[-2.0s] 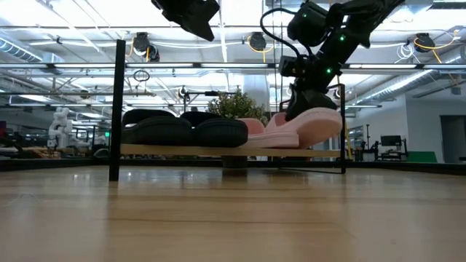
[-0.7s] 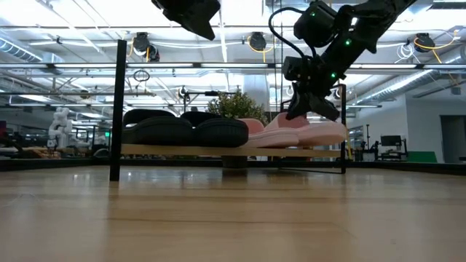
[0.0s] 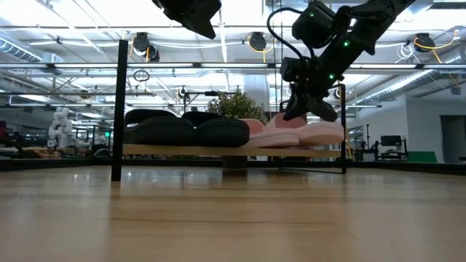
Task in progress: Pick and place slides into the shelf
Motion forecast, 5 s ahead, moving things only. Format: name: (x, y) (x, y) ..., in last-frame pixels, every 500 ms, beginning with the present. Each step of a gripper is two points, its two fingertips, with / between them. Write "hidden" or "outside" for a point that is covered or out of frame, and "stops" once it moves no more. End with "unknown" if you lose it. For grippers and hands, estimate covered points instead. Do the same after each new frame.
black slide sandal: (158, 129) (152, 129) (150, 128) stops
robot's right gripper: (285, 114)/(285, 114) (280, 120)/(280, 120) (279, 120)/(279, 119) (281, 122)/(280, 120) (284, 123)/(281, 115) (283, 117)/(279, 106) (293, 123)/(286, 111) (292, 126)/(283, 115) (292, 136)/(283, 127) (288, 132)/(285, 128) (287, 130)/(287, 130)

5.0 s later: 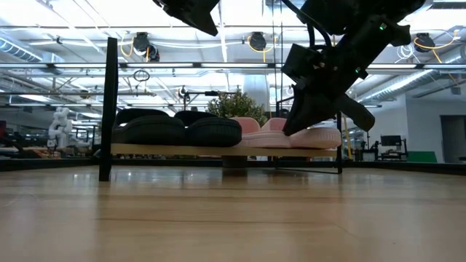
robot's right gripper: (287, 130)/(287, 130) (287, 130)/(287, 130) (288, 127)/(288, 127) (288, 124)/(288, 124) (288, 121)/(281, 112) (288, 126)/(278, 115) (287, 129)/(278, 119) (289, 131)/(280, 122) (288, 130)/(283, 126) (285, 129)/(284, 128) (286, 129)/(286, 129)

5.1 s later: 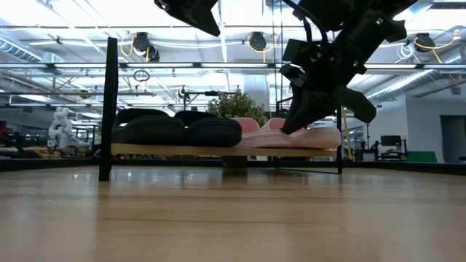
robot's right gripper: (286, 129)/(286, 129) (285, 127)/(285, 127) (287, 128)/(278, 118) (289, 136)/(276, 123) (285, 155)/(273, 141) (281, 143)/(277, 139) (281, 139)/(279, 136) (278, 119)/(277, 116) (280, 121)/(278, 119) (281, 123)/(279, 121) (286, 127)/(278, 119)

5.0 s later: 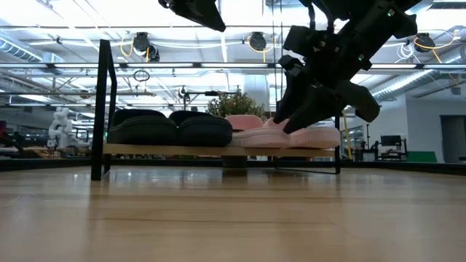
robot's left gripper: (219, 29)/(225, 31) (219, 29)/(225, 31) (220, 29)/(226, 31) (218, 23)/(223, 25) outside outside (23, 1)/outside outside (24, 17)/outside (42, 27)/(13, 10) (42, 28)/(13, 11)
robot's right gripper: (286, 127)/(278, 119) (284, 126)/(275, 116) (284, 126)/(276, 115) (288, 103)/(278, 92) outside outside outside outside/(457, 10) outside/(446, 37) (451, 51)/(419, 62) (440, 60)/(411, 68)

